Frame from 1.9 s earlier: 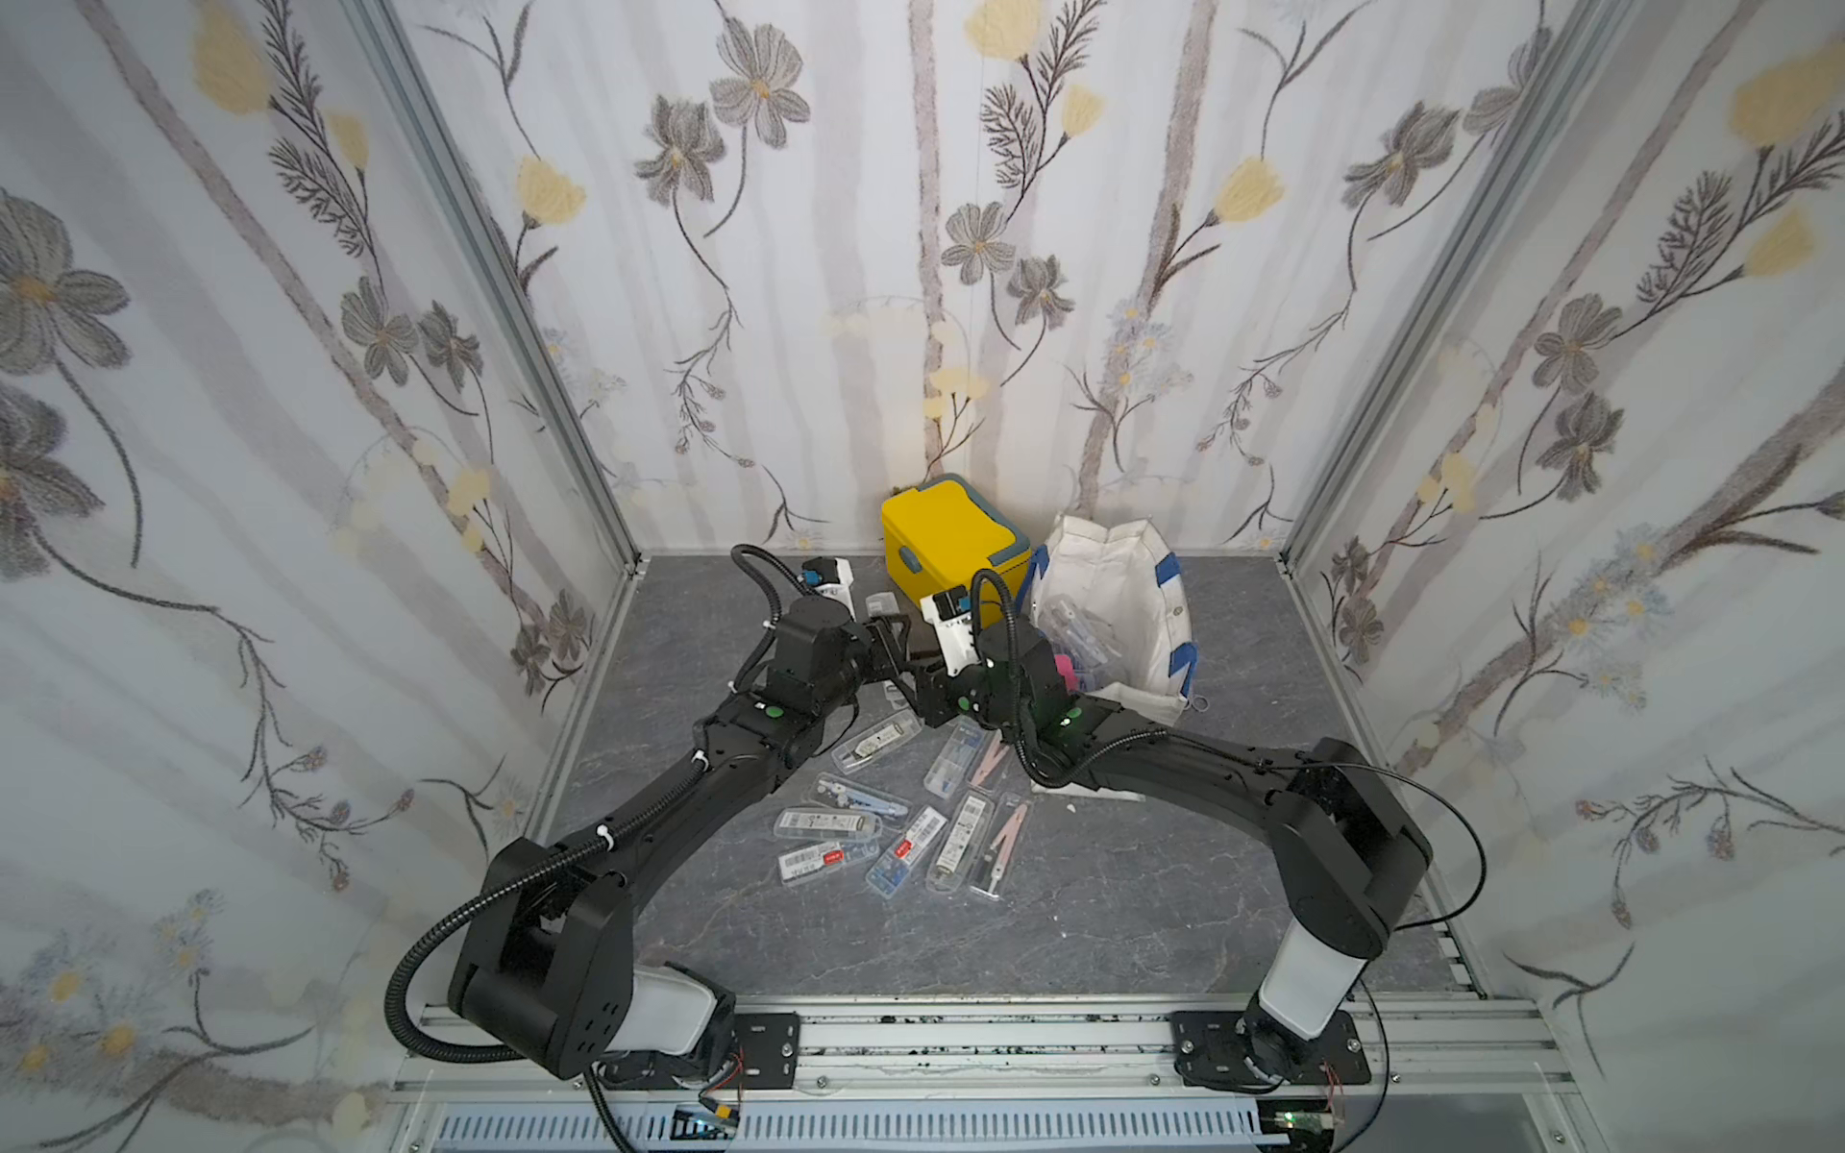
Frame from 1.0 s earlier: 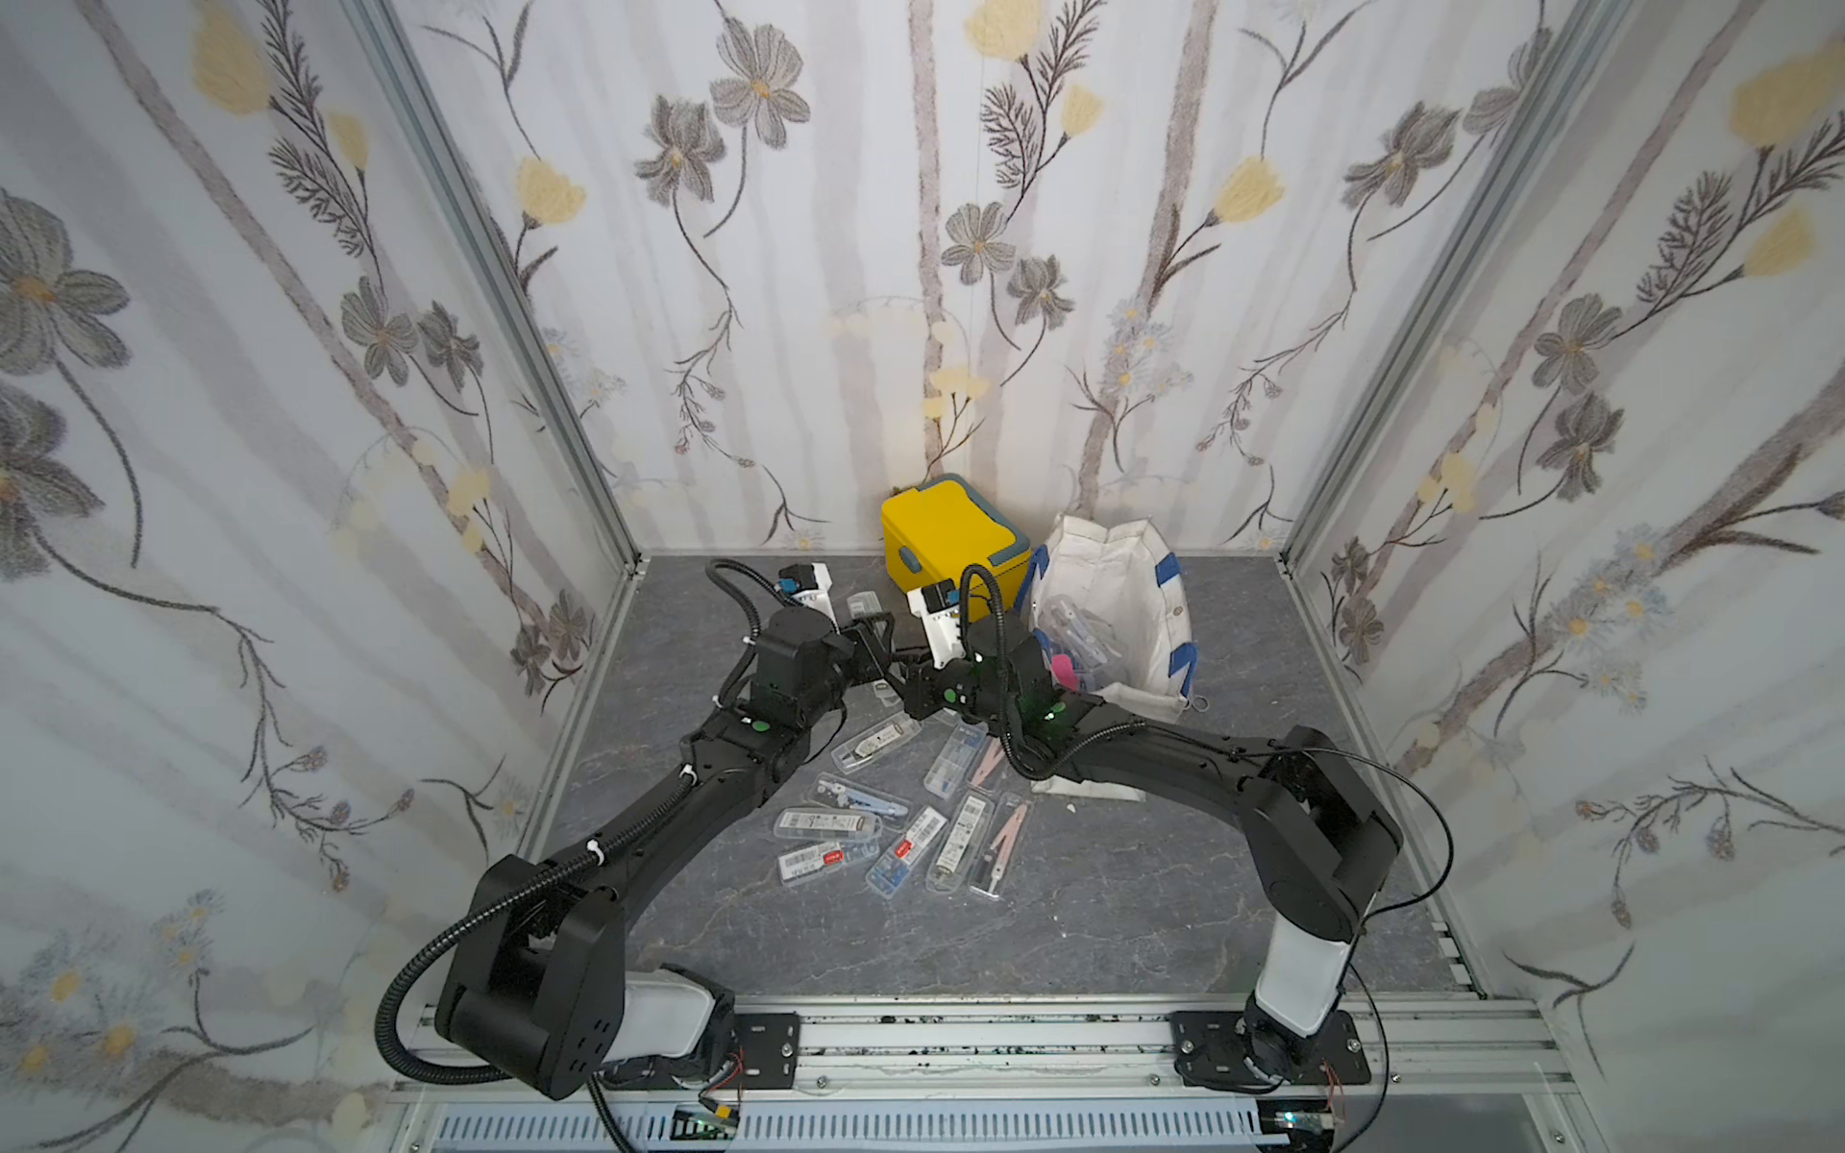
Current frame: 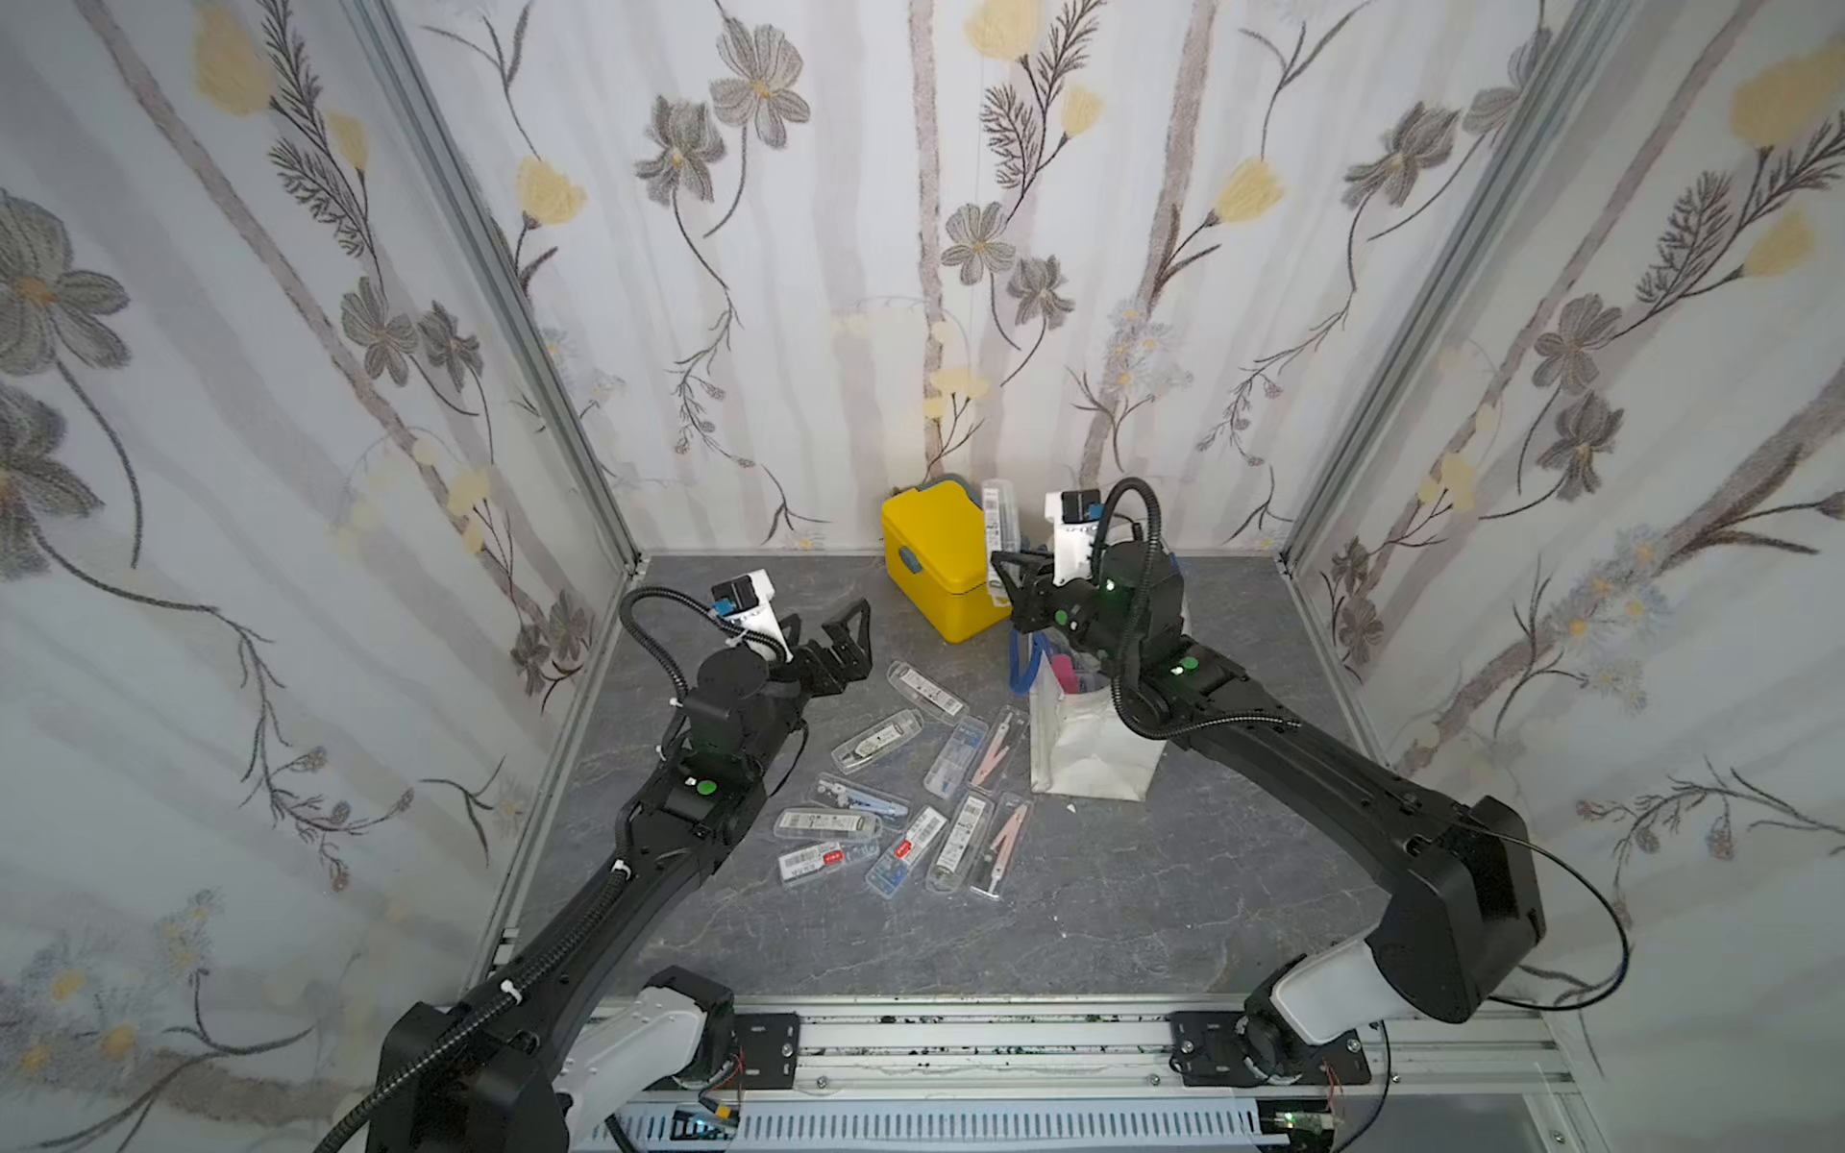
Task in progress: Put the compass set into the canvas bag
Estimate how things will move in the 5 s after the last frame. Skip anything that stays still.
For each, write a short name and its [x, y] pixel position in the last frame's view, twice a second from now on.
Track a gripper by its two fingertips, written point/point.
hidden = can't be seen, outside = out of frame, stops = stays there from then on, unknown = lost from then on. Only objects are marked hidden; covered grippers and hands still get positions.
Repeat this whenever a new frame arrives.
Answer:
clear compass case with white label: [1000, 542] [1051, 576] [1075, 608] [1069, 621] [1067, 631] [1067, 640] [1067, 640] hidden hidden hidden hidden
robot's left gripper: [800, 618]/[863, 604] [820, 634]/[880, 619] [809, 651]/[871, 632] [802, 665]/[866, 645] [804, 673]/[869, 655] [800, 675]/[869, 663] [825, 664]/[889, 683] [842, 707]/[892, 743] [846, 733]/[887, 764] [855, 750]/[883, 771] [860, 750]/[882, 768]
robot's right gripper: [995, 556]/[1005, 554] [1095, 584]/[1106, 584] [1077, 613]/[1088, 614] [1074, 624]/[1085, 624] [1069, 615]/[1099, 614] [1070, 583]/[1134, 574] [1059, 601]/[1108, 586] [1032, 625]/[1072, 595] [1010, 636]/[1048, 596] stops

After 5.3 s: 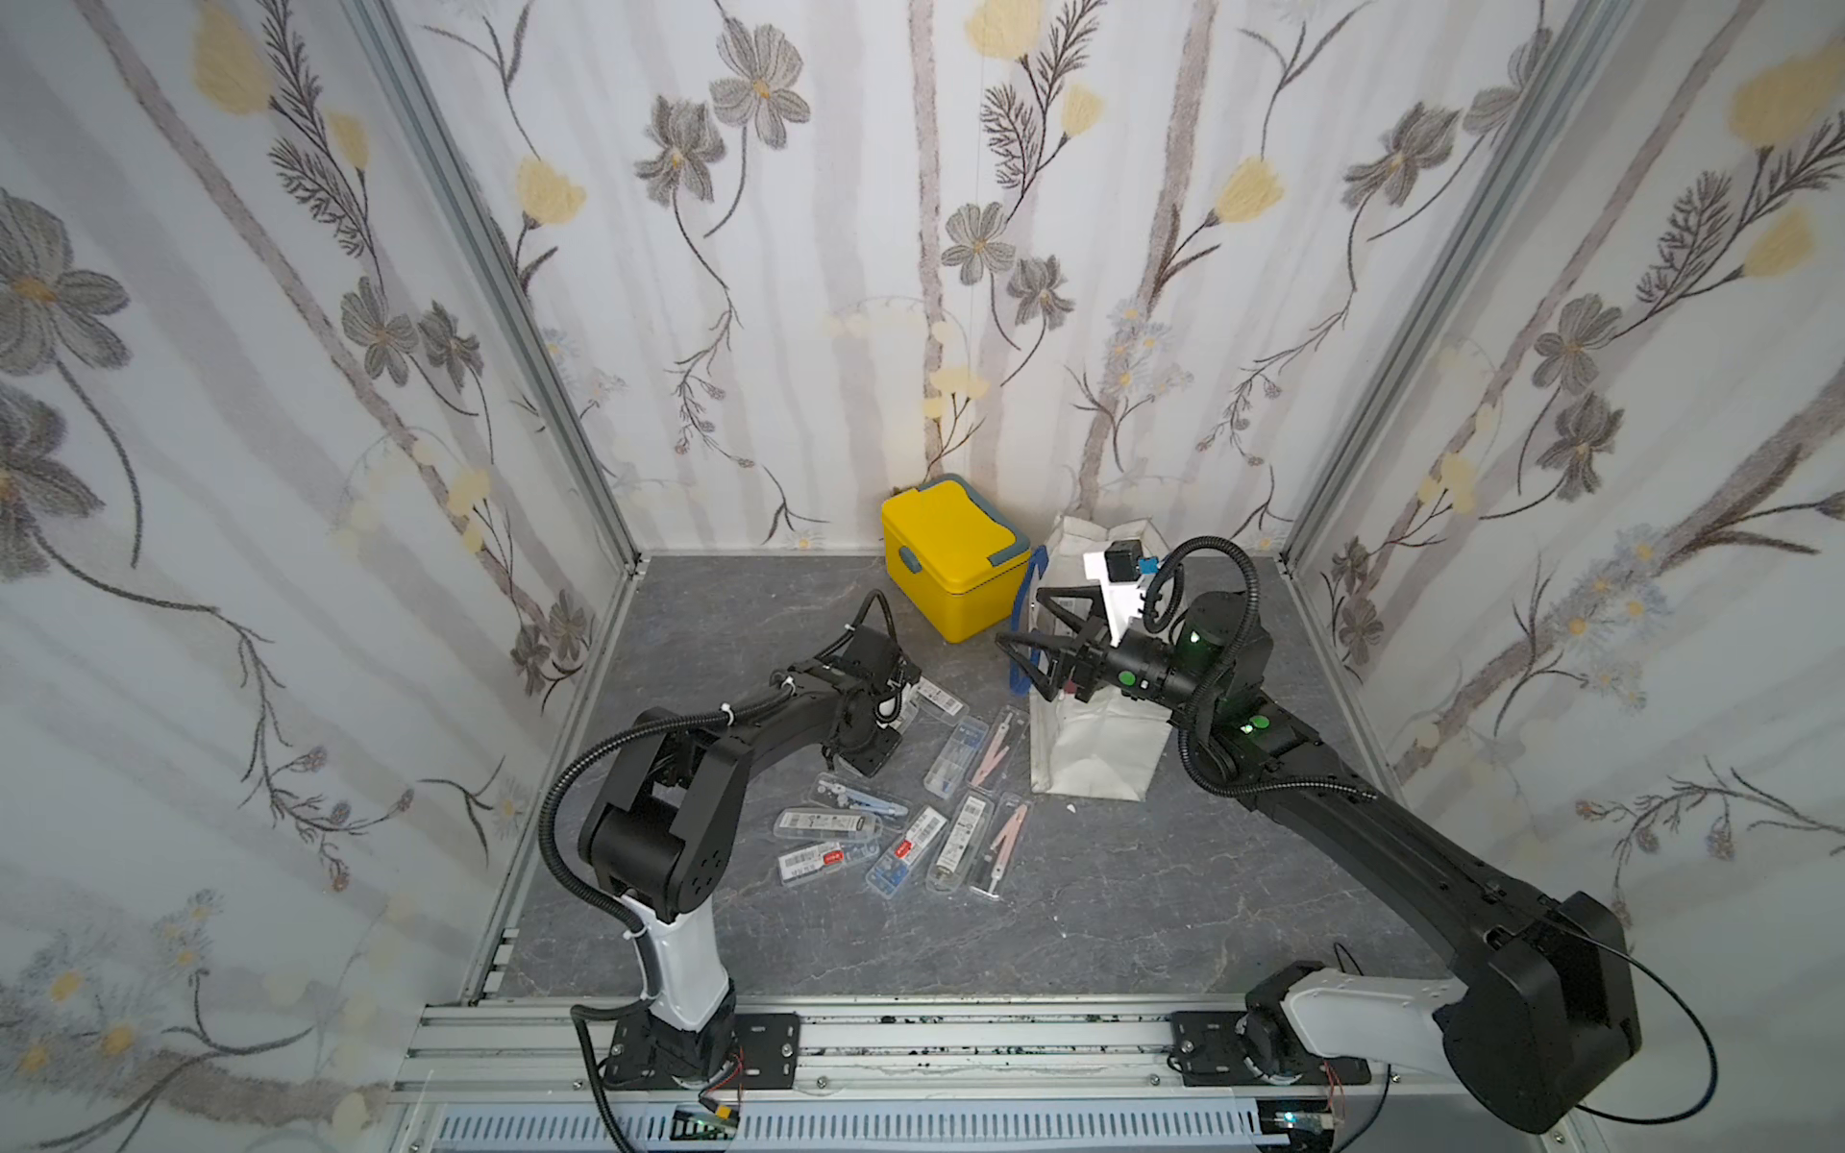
clear compass case with white label: [891, 724] [905, 686] [954, 634] [970, 615] [965, 610] [967, 605] [993, 605] [1039, 620] [1065, 633] stops
robot's left gripper: [860, 743]/[883, 761] [879, 703]/[904, 720] [938, 652]/[963, 671] [953, 638]/[980, 659] [947, 632]/[975, 651] [935, 623]/[982, 653] [899, 626]/[964, 660] [906, 626]/[970, 658] [906, 634]/[969, 661] [892, 642]/[957, 663] [880, 645]/[947, 664]
robot's right gripper: [998, 638]/[1036, 596] [998, 628]/[1043, 594] [987, 609]/[1034, 594] [964, 608]/[999, 600] [956, 609]/[971, 606] [954, 606]/[963, 605] [1010, 564]/[1019, 562] [1107, 562]/[1117, 562] [1083, 617]/[1093, 617] [1071, 627]/[1087, 627] [1069, 607]/[1102, 606]

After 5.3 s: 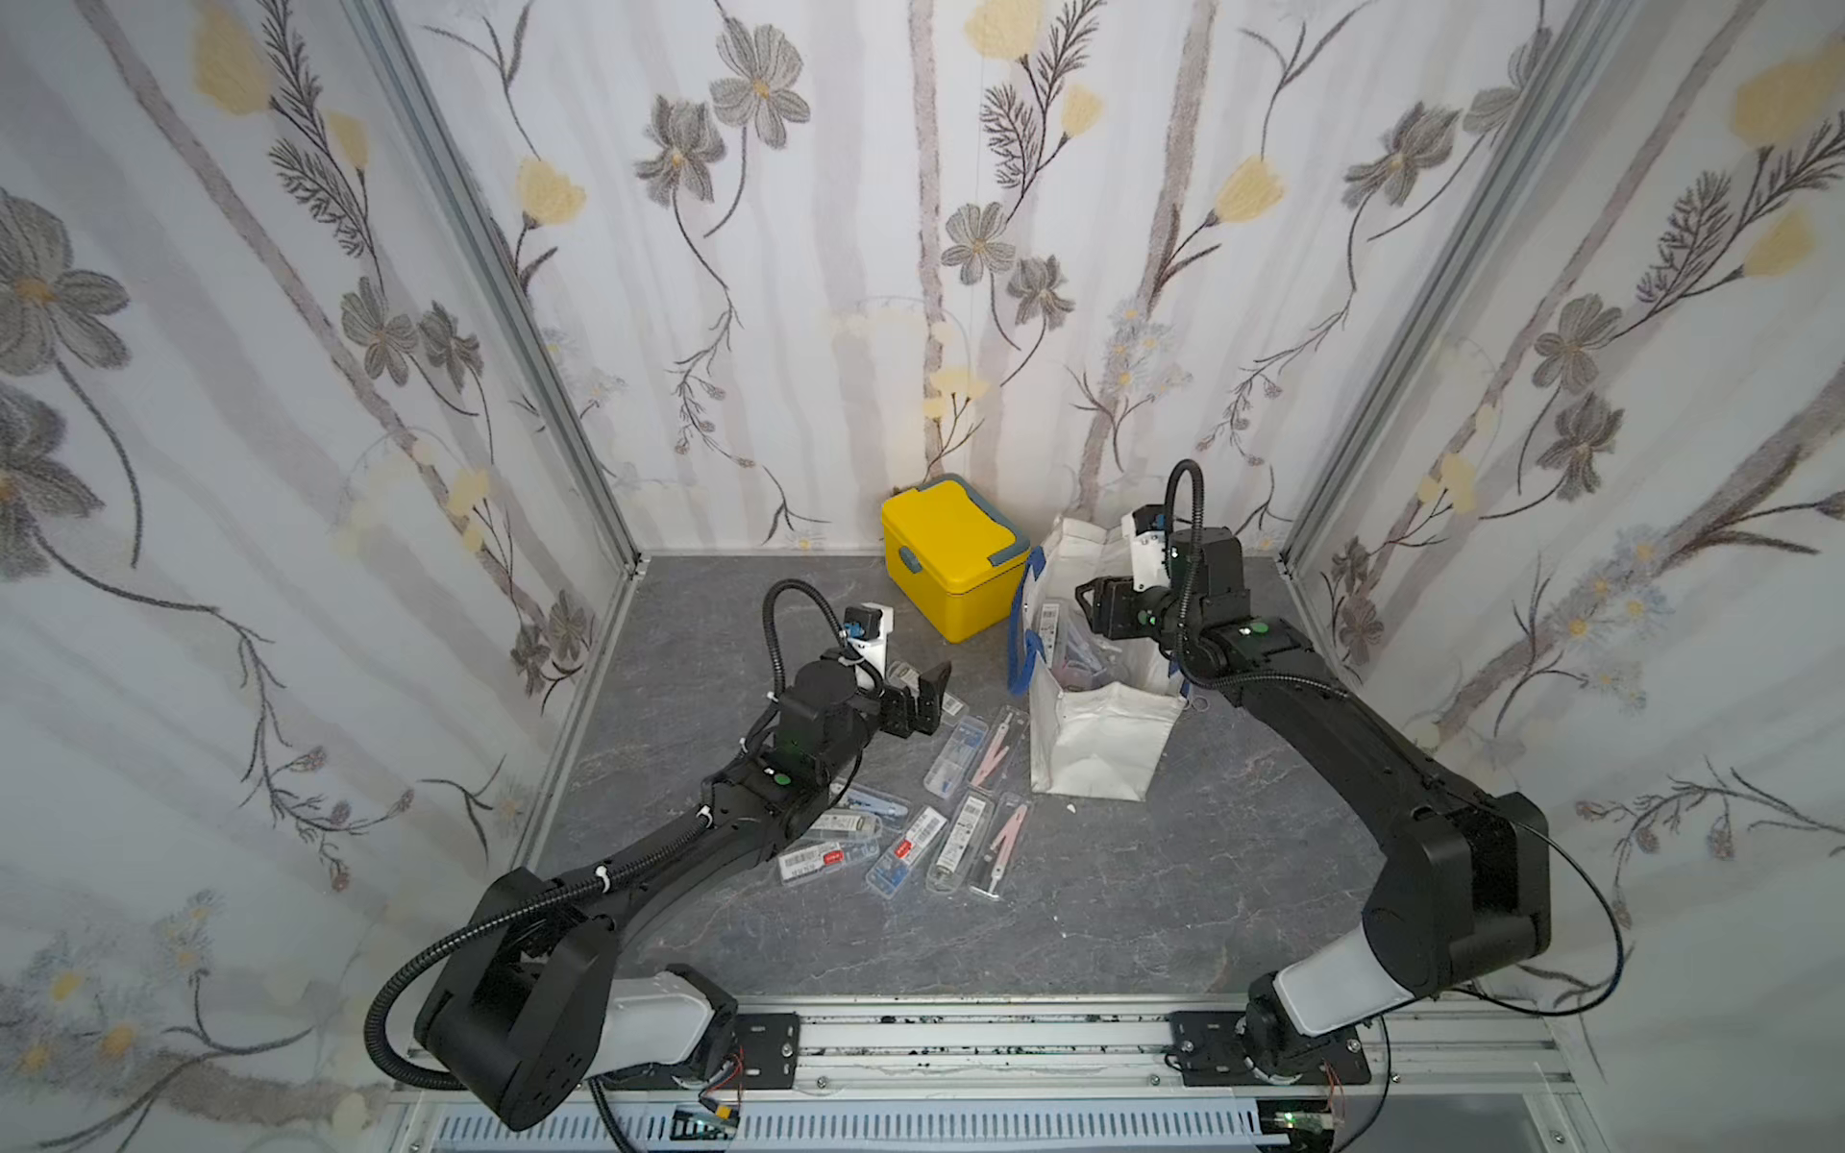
robot's left gripper: [878, 646]/[946, 665] [839, 647]/[910, 654] [789, 657]/[859, 645] [749, 670]/[817, 649] [716, 700]/[778, 665] [723, 706]/[782, 672] stops
robot's right gripper: [1077, 592]/[1118, 589] [1037, 594]/[1098, 572] [965, 642]/[1020, 595] [884, 732]/[926, 669] [845, 795]/[870, 733] [877, 810]/[902, 763] [887, 826]/[906, 780] [881, 823]/[899, 778] [880, 810]/[896, 769] [881, 806]/[891, 773] [886, 794]/[896, 766]

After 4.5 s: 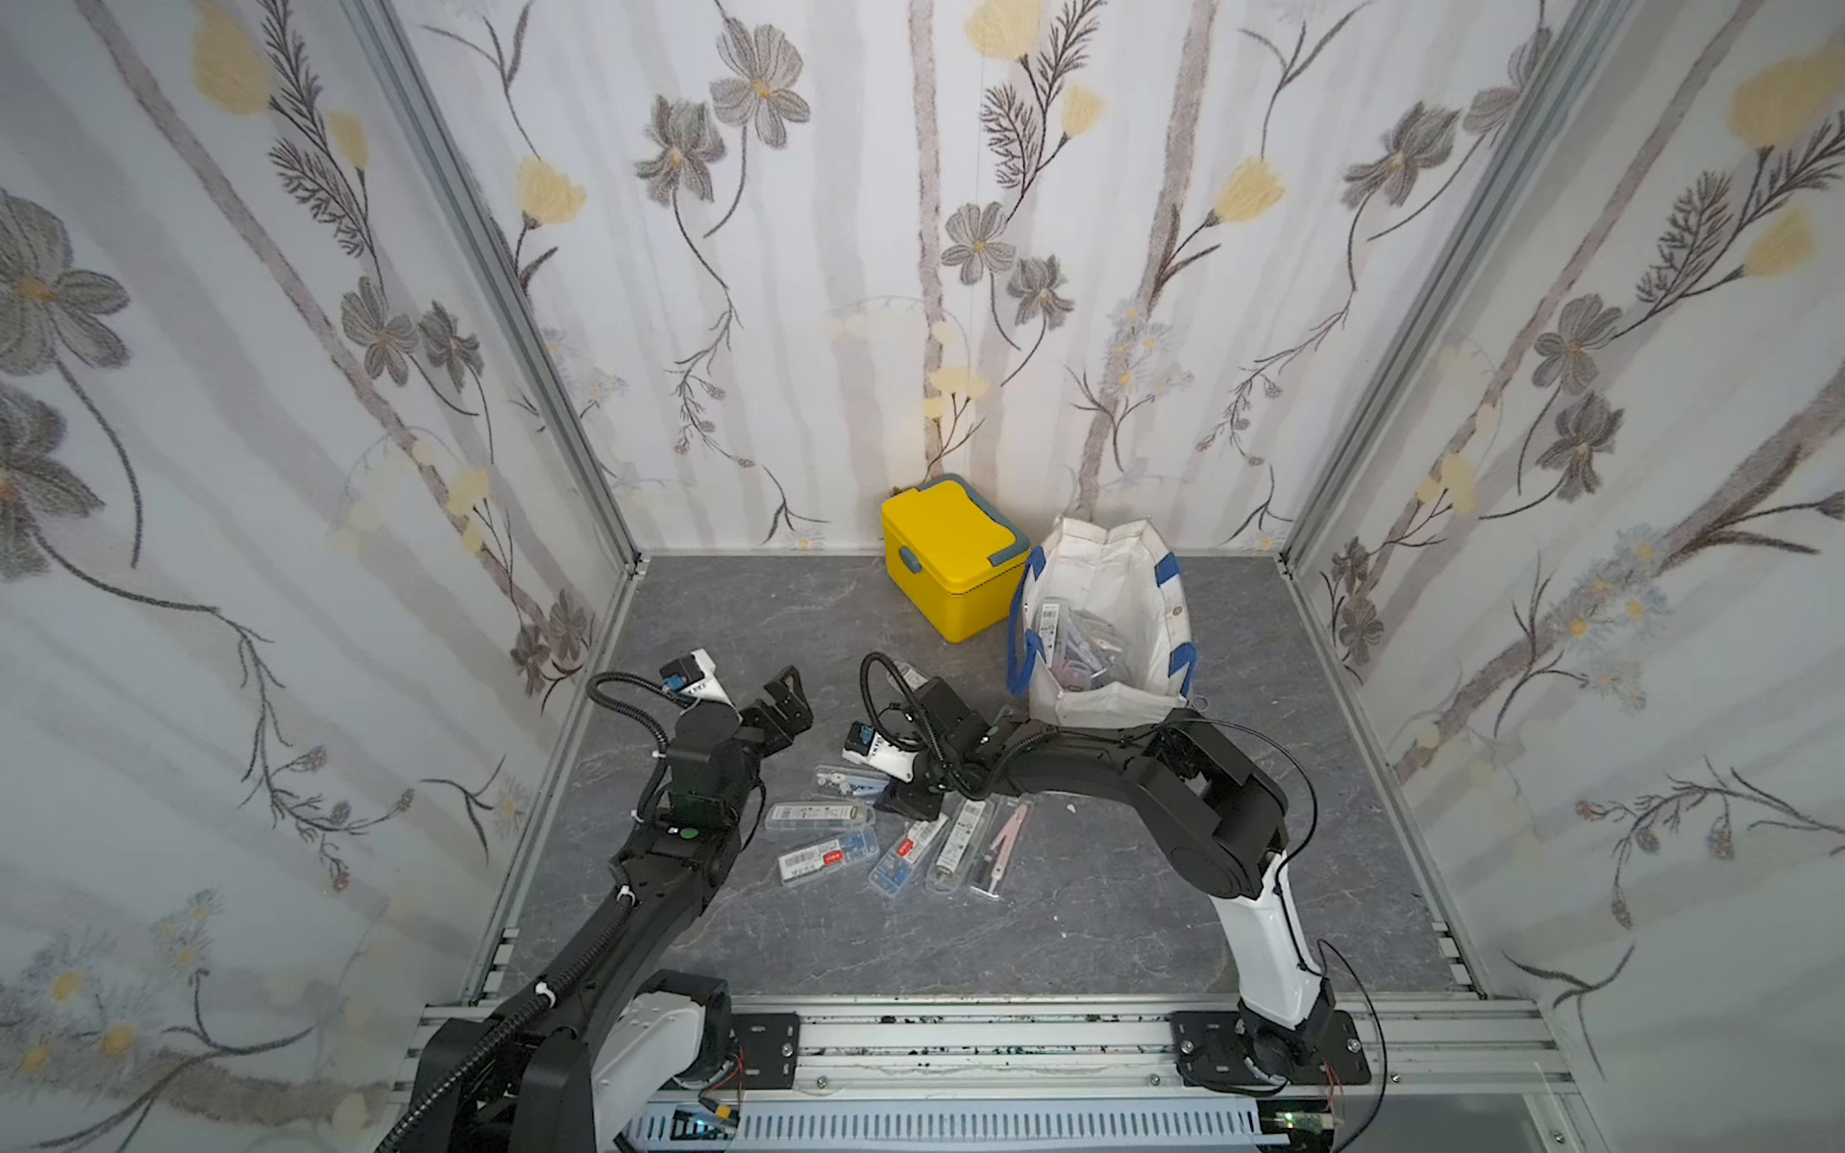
clear case with blue compass: [862, 781] [871, 773] [873, 695] [1010, 572] [1089, 580] [1085, 609] [1072, 623] stops
robot's left gripper: [732, 702]/[791, 671] [731, 701]/[790, 670] [730, 700]/[789, 670] [756, 677]/[812, 655] [801, 677]/[854, 659] [829, 678]/[883, 664] [818, 689]/[877, 668] [797, 697]/[860, 675] [774, 734]/[835, 698] [770, 804]/[833, 764] [789, 829]/[848, 786]
robot's right gripper: [881, 805]/[891, 773] [886, 792]/[896, 764] [893, 721]/[910, 694] [1007, 590]/[1037, 571] [1103, 602]/[1135, 595] [1073, 622]/[1101, 617] [1069, 642]/[1100, 634] [1069, 624]/[1112, 613] [1086, 598]/[1156, 582] [1076, 601]/[1141, 580] [1061, 607]/[1123, 581]

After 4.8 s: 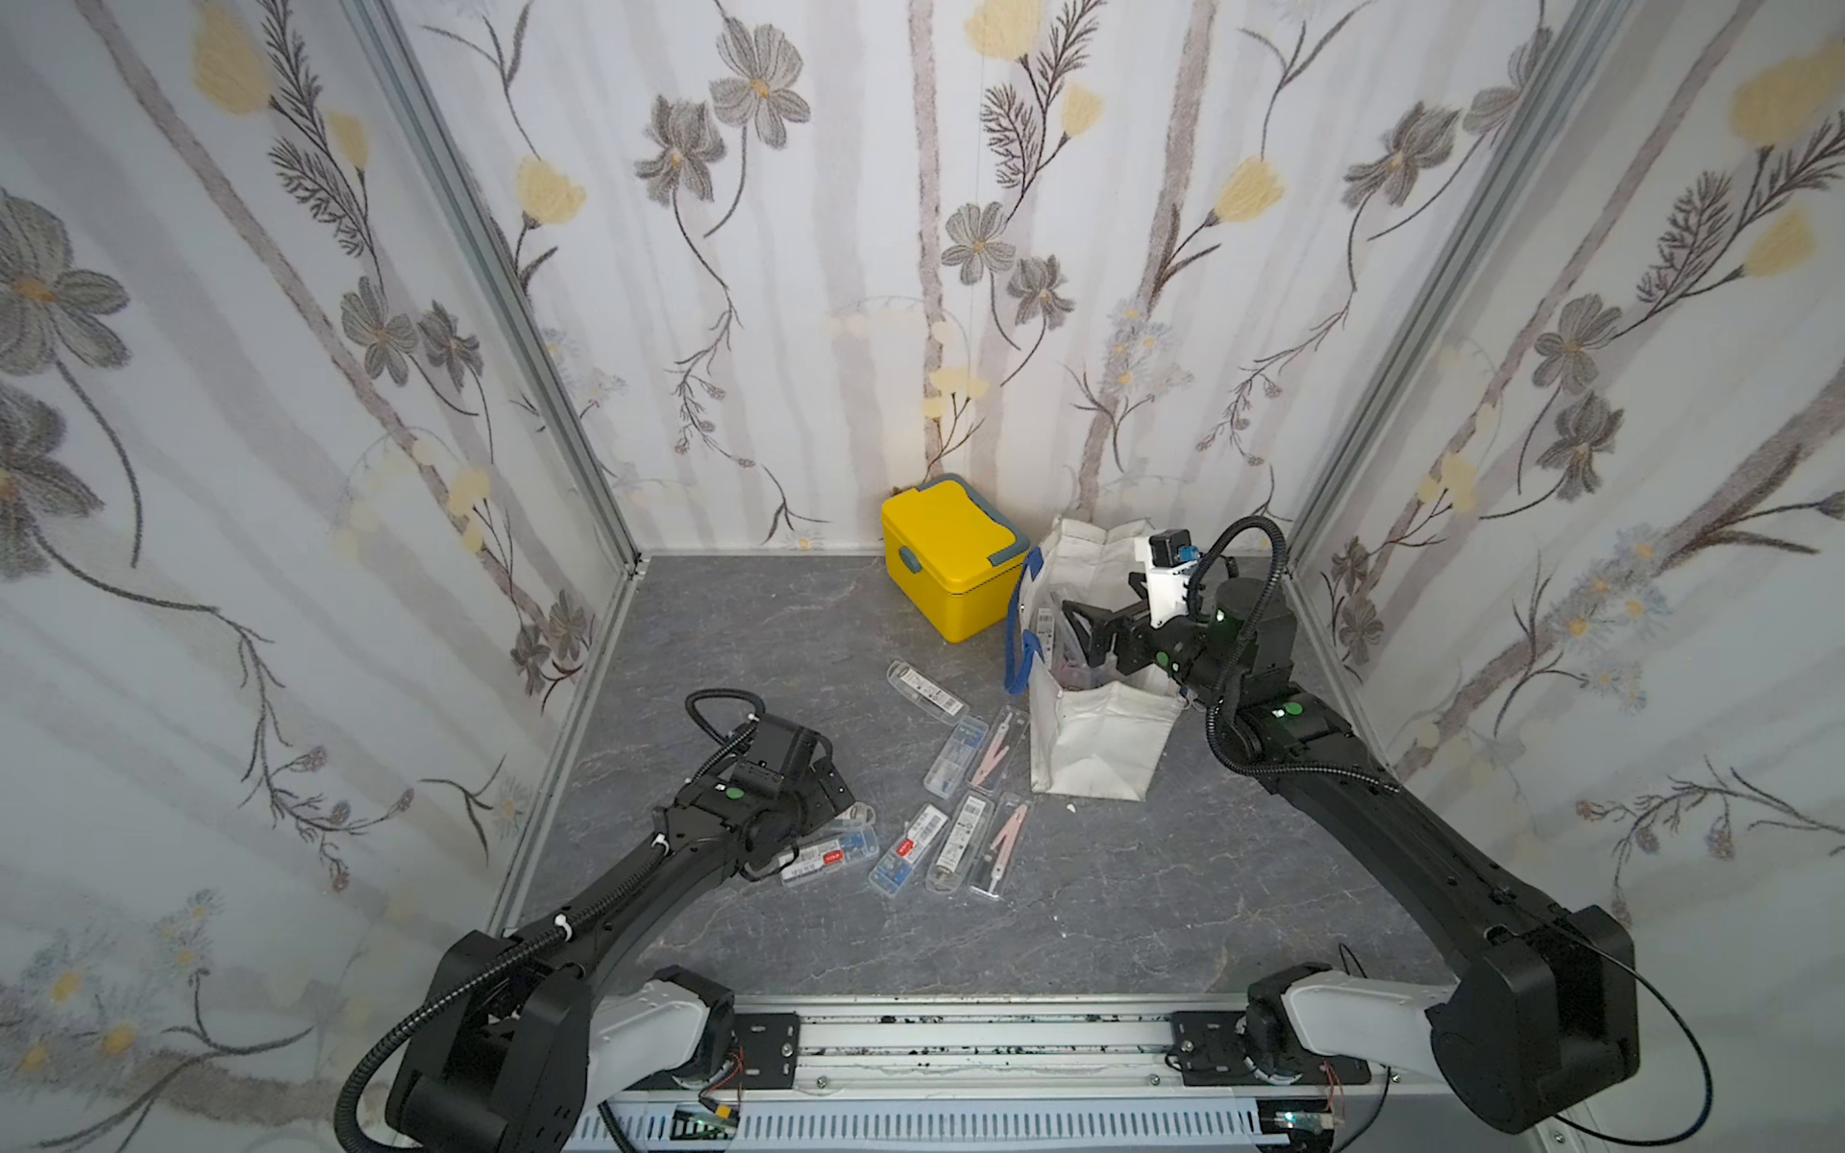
clear compass case with white label: [822, 816] [836, 804] [856, 793] [866, 790] [868, 790] [881, 761] [896, 726] stops
robot's left gripper: [779, 835]/[841, 792] [799, 819]/[858, 778] [826, 775]/[885, 744] [839, 772]/[889, 758] [847, 772]/[882, 764] [860, 758]/[891, 749] [875, 703]/[904, 693] [879, 706]/[907, 696] [881, 720]/[912, 713] stops
robot's right gripper: [1064, 605]/[1126, 580] [1060, 611]/[1121, 585] [1060, 616]/[1122, 590] [1064, 610]/[1126, 585] [1065, 605]/[1127, 579] [1059, 609]/[1118, 582] [1020, 628]/[1070, 590] [1012, 627]/[1063, 589] [1018, 627]/[1071, 588] stops

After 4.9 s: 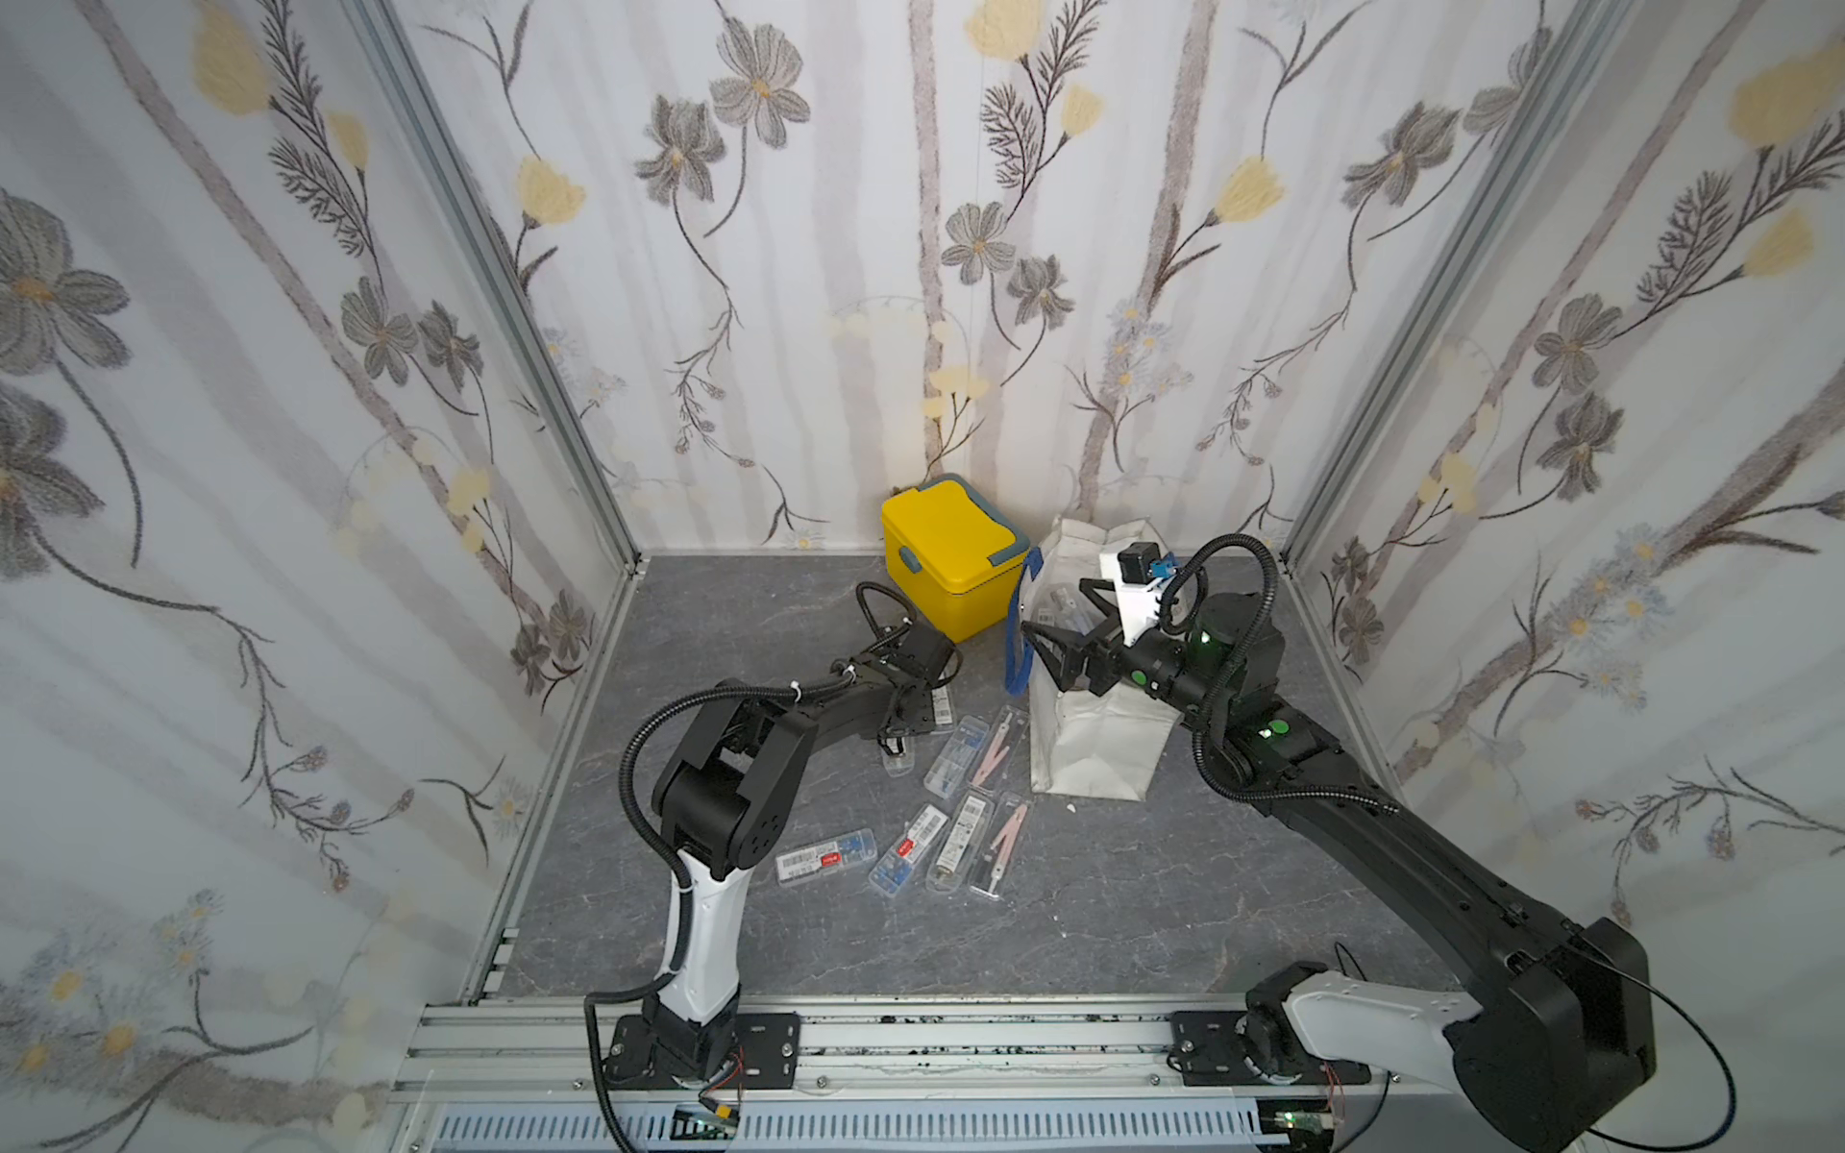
clear compass case with white label: [894, 735] [892, 731] [893, 689] [890, 640] [886, 626] [883, 626] [890, 616] [950, 574] [1053, 560] [1083, 585] [1077, 604]
robot's left gripper: [879, 727]/[909, 724] [876, 725]/[905, 722] [882, 662]/[911, 656] [870, 608]/[898, 597] [874, 606]/[900, 596] [871, 608]/[898, 598] [858, 613]/[911, 591] [829, 614]/[887, 593] [847, 623]/[904, 604] [859, 644]/[917, 624] [883, 681]/[943, 663]
robot's right gripper: [1023, 626]/[1078, 586] [1018, 625]/[1072, 587] [984, 646]/[1035, 600] [912, 676]/[947, 647] [882, 649]/[910, 634] [878, 639]/[892, 632] [878, 638]/[887, 635] [935, 589]/[944, 586] [1063, 560]/[1074, 559] [1075, 610]/[1085, 610] [1068, 627]/[1083, 627]

